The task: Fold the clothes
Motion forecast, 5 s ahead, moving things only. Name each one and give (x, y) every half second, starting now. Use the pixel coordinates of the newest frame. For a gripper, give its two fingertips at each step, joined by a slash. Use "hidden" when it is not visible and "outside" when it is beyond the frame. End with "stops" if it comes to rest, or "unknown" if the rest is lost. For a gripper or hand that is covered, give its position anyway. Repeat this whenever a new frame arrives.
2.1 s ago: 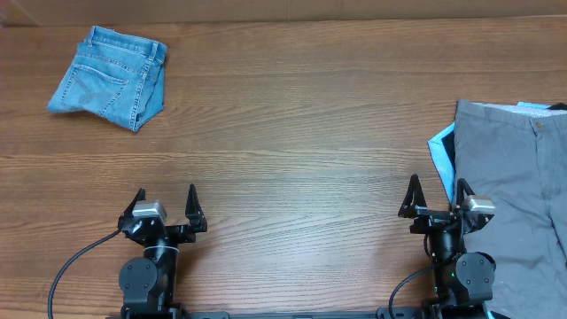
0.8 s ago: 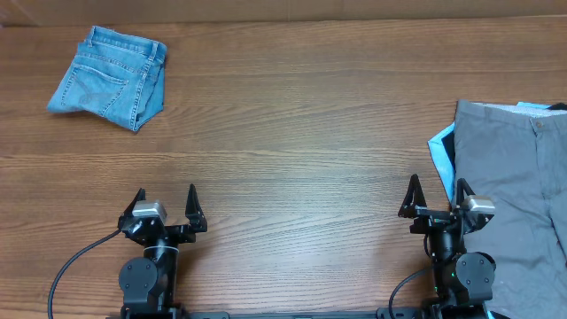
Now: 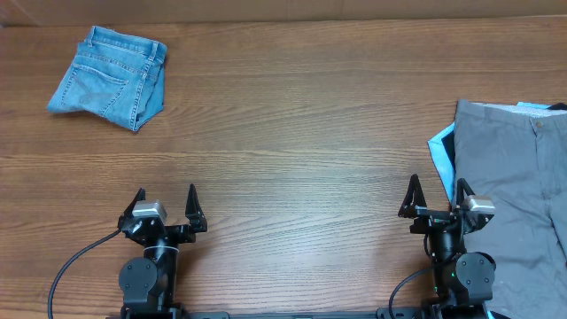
robot's left gripper: (145, 190)/(191, 186) (145, 190)/(191, 186) (145, 190)/(191, 186) (145, 190)/(191, 186) (145, 190)/(191, 186) (145, 190)/(191, 186) (141, 188)/(188, 183) (148, 175)/(198, 180) (133, 123)/(188, 119) (156, 124)/(205, 121) (157, 125)/(206, 122)
robot's right gripper: (414, 177)/(458, 181) (414, 177)/(458, 181) (414, 177)/(458, 181) (414, 177)/(458, 181) (414, 177)/(458, 181) (414, 177)/(458, 181) (412, 177)/(456, 180) (398, 181)/(434, 174) (396, 141)/(438, 151) (433, 85)/(465, 103) (444, 108)/(468, 123)

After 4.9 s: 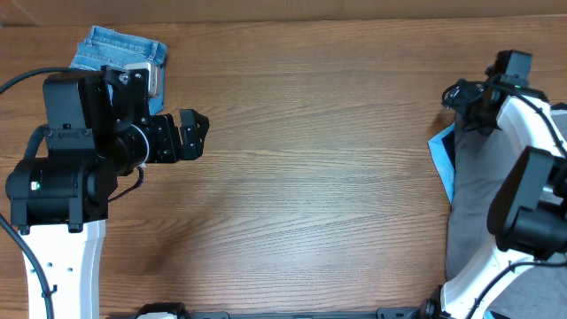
gray shorts: (521, 211) (521, 211) (494, 190) (457, 172) (392, 167) (392, 167) (392, 167) (337, 158) (269, 148) (255, 146) (265, 145)
robot's left gripper: (157, 125)/(206, 122) (159, 132)/(208, 129) (161, 133)/(208, 130) (138, 107)/(193, 105) (144, 96)/(201, 100) (274, 93)/(303, 109) (289, 116)/(309, 127) (241, 122)/(241, 122) (157, 104)/(162, 102) (133, 89)/(157, 84) (130, 112)/(157, 107)
robot's right gripper: (446, 101)/(472, 119) (462, 119)/(465, 121) (490, 82)/(491, 82) (296, 108)/(315, 100) (338, 93)/(382, 97) (417, 105)/(457, 120) (403, 118)/(444, 131) (410, 127)/(437, 136) (393, 133)/(417, 142) (357, 169)/(383, 174) (366, 177)/(367, 177)

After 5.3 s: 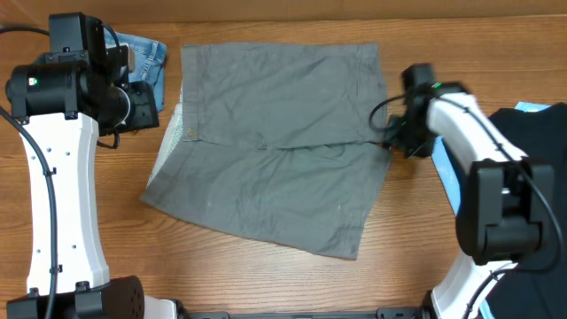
robot's left gripper: (131, 121)/(158, 116) (106, 154)/(139, 144) (133, 199)/(151, 188) (153, 200)/(156, 199) (156, 199)/(156, 199) (156, 199)/(156, 199) (151, 195)/(151, 195) (126, 188)/(126, 187) (143, 149)/(143, 149) (153, 118)/(161, 115) (142, 163)/(169, 150)
robot's right gripper: (389, 145)/(412, 152) (396, 128)/(426, 139) (383, 168)/(405, 177) (357, 220)/(377, 227) (346, 254)/(365, 260) (352, 255)/(352, 255) (375, 229)/(375, 229) (398, 187)/(398, 187) (396, 107)/(396, 107) (377, 69)/(385, 74) (409, 121)/(439, 141)

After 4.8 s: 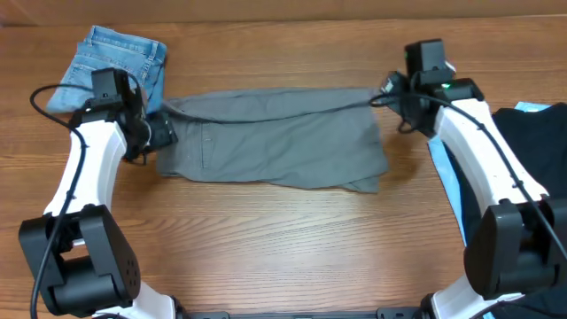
gray shorts: (273, 137) (273, 137) (273, 137) (272, 141) (272, 142) (278, 145) (295, 152) stops
robot's left gripper: (146, 146)/(172, 134) (150, 178)/(172, 169) (168, 178)/(169, 178) (166, 175)/(168, 174) (166, 176)/(168, 175) (167, 176)/(167, 176) (151, 182)/(159, 179) (168, 158)/(171, 156) (193, 153)/(193, 153) (194, 152)/(195, 151) (195, 127)/(196, 127)
robot's right gripper: (388, 96)/(421, 119) (389, 146)/(411, 157) (377, 165)/(381, 167) (360, 170)/(379, 178) (368, 194)/(381, 201) (374, 198)/(374, 198) (406, 199)/(409, 200) (408, 170)/(416, 174) (392, 127)/(392, 127) (358, 66)/(358, 67) (378, 124)/(380, 125)

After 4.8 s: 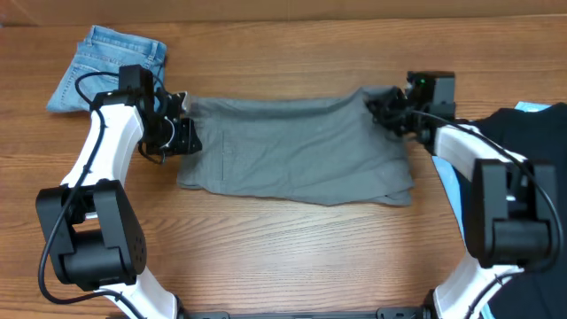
gray shorts: (296, 148) (296, 146) (296, 145) (296, 145) (296, 145) (297, 145) (280, 145) (269, 145) (307, 153) (319, 157) (319, 157)
robot's left gripper: (191, 147)/(200, 145) (233, 117)/(233, 117) (252, 102)/(253, 102) (189, 117)/(194, 116) (167, 142)/(196, 134) (196, 149)/(206, 146) (191, 150)/(192, 150) (211, 109)/(211, 109) (319, 126)/(320, 126) (341, 158)/(350, 159) (270, 124)/(285, 124)
robot's right gripper: (370, 108)/(370, 108) (374, 144)/(374, 145) (377, 161)/(377, 161) (396, 160)/(410, 167) (396, 181)/(411, 189) (394, 186)/(405, 191) (397, 191)/(406, 196) (402, 166)/(414, 173) (401, 164)/(414, 172) (400, 161)/(415, 170) (355, 161)/(360, 163)

